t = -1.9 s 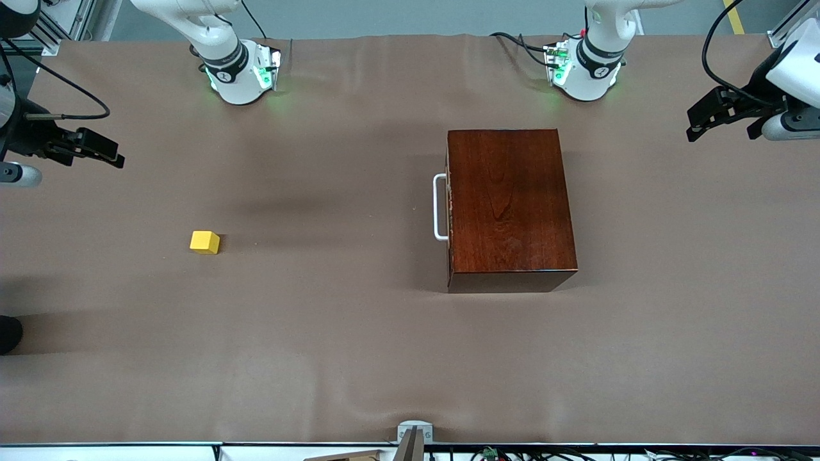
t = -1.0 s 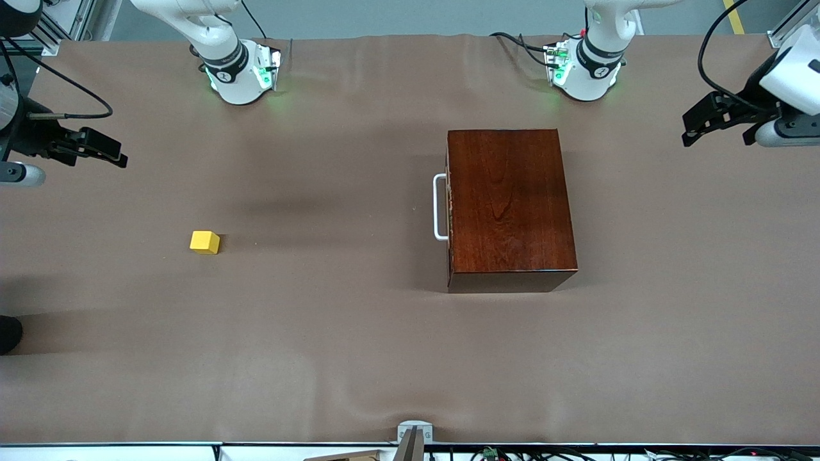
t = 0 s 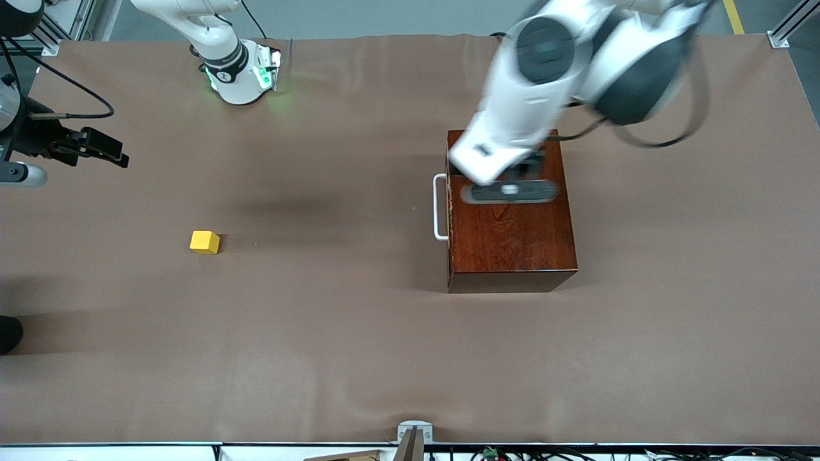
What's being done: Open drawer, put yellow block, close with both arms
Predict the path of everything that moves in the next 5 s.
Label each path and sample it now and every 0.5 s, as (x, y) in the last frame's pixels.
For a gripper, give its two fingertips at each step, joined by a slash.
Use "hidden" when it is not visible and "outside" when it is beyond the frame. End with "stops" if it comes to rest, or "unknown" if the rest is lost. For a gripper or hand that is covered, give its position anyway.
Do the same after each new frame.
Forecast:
wooden drawer with white handle: (500, 209) (500, 209) (500, 209) (494, 209) (470, 209) (445, 209) (438, 209) (430, 209) stops
robot's left gripper: (459, 179)/(507, 178) (403, 198)/(441, 193) (408, 211)/(442, 205) (401, 217)/(435, 210) (368, 222)/(403, 212) (342, 220)/(376, 211) (329, 218)/(364, 208) (341, 213)/(382, 201) (473, 216)/(521, 201) (617, 199)/(672, 191) (671, 163)/(725, 161)
robot's right gripper: (79, 161)/(125, 163) (79, 161)/(125, 163) (78, 161)/(125, 163) (78, 161)/(125, 163) (74, 161)/(122, 163) (71, 161)/(118, 163) (69, 164)/(116, 167) (74, 174)/(119, 178) (101, 206)/(143, 210) (127, 227)/(165, 232) (147, 232)/(182, 237)

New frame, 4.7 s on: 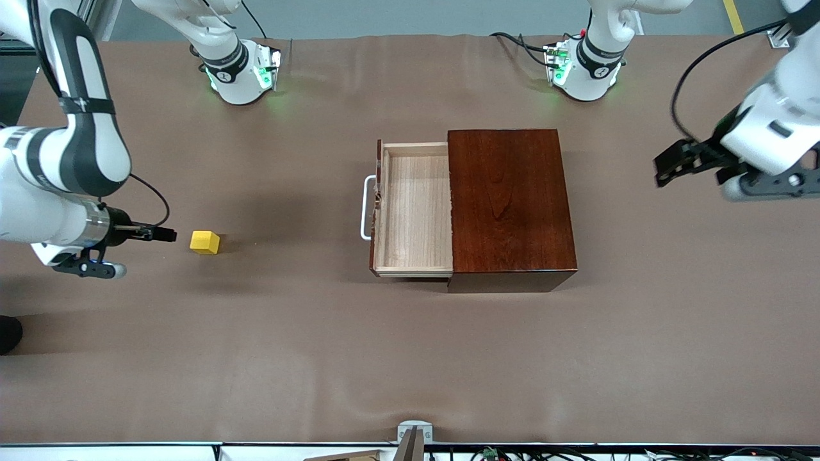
yellow block: (205, 242) (205, 242) (205, 242) (205, 242) (209, 237) (220, 229) (237, 216) (264, 204) (313, 189) (361, 173) (387, 178)
robot's left gripper: (656, 184)/(712, 182) (668, 159)/(723, 157) (674, 160)/(728, 158) (673, 161)/(728, 158) (673, 161)/(727, 159) (670, 162)/(724, 160) stops
robot's right gripper: (136, 231)/(172, 236) (155, 233)/(189, 238) (172, 234)/(204, 238) (182, 237)/(213, 242) (194, 239)/(212, 242) (205, 226)/(224, 229) (225, 214)/(246, 219) (262, 195)/(282, 205) (320, 171)/(337, 186) (355, 169)/(366, 188) (391, 172)/(398, 192)

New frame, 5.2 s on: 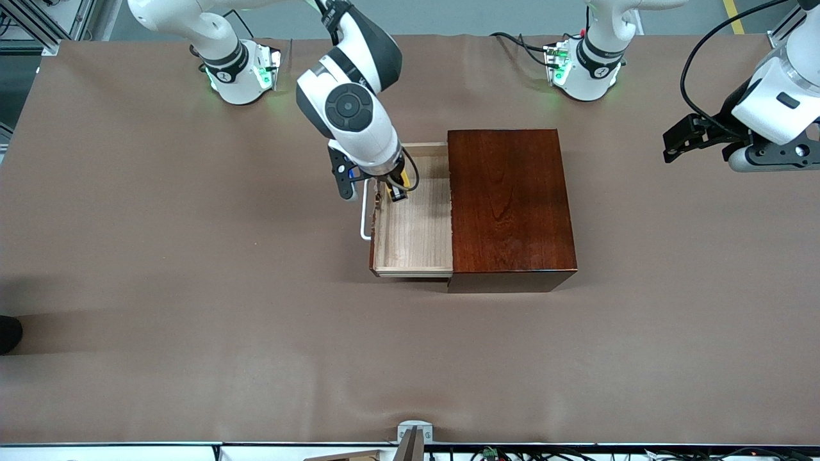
yellow block: (398, 181) (403, 188) (407, 196) (406, 197) (405, 197) (404, 197) (404, 197) (404, 197) (404, 197) (409, 198) (414, 198)
robot's left gripper: (666, 159)/(721, 158) (666, 159)/(720, 158) (666, 160)/(720, 158) (666, 161)/(720, 159) (648, 163)/(702, 163) (479, 165)/(526, 157) (352, 209)/(389, 195) (316, 224)/(341, 204) (331, 234)/(347, 208) (338, 234)/(353, 208) (342, 234)/(358, 207)
robot's right gripper: (395, 172)/(402, 193) (403, 186)/(408, 205) (405, 191)/(410, 210) (397, 175)/(405, 207) (385, 181)/(392, 220) (337, 192)/(347, 234) (255, 191)/(274, 232) (201, 172)/(232, 207) (121, 160)/(164, 180) (74, 167)/(123, 169) (83, 152)/(131, 152)

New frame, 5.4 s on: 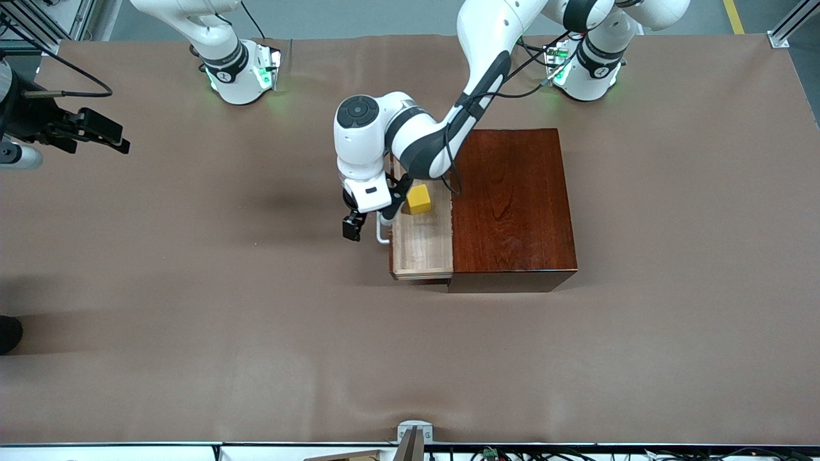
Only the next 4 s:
wooden drawer with white handle: (445, 209) (463, 209) (481, 209) (500, 209) stops
robot's left gripper: (355, 238)/(371, 210) (393, 239)/(408, 208) (409, 240)/(423, 208) (416, 237)/(430, 204) (419, 233)/(442, 200) (540, 232)/(582, 208) (631, 213)/(683, 202) (683, 185)/(739, 180) (681, 160)/(737, 159)
robot's right gripper: (78, 148)/(127, 149) (73, 148)/(123, 149) (74, 148)/(124, 149) (61, 151)/(115, 148) stops

